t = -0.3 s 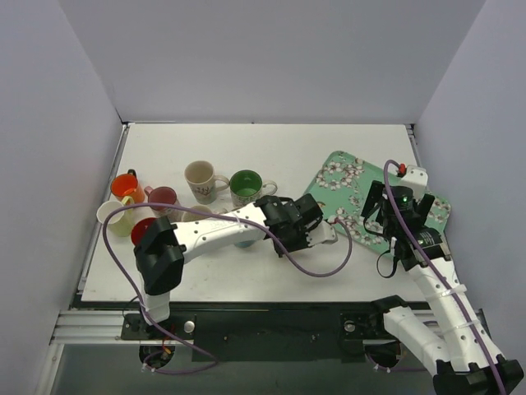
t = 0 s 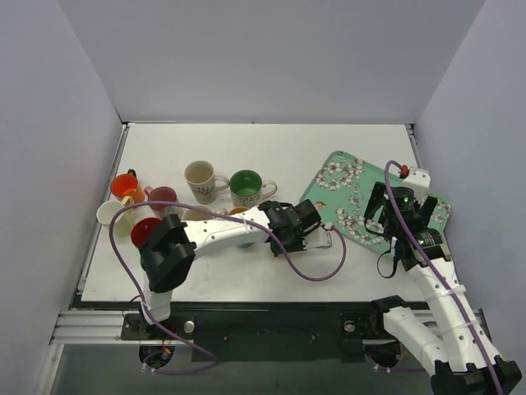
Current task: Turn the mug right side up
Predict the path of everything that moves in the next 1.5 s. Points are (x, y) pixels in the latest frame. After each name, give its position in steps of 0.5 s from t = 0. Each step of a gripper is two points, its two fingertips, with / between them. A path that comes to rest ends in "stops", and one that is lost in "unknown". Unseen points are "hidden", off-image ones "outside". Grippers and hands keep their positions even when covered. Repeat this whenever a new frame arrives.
robot's left gripper: (280, 247)/(280, 250) (283, 234)/(285, 260) (172, 154)/(202, 169) (140, 204)/(170, 205)
robot's right gripper: (378, 206)/(409, 215) (376, 210)/(408, 219) (366, 222)/(395, 230) (362, 221)/(390, 229)

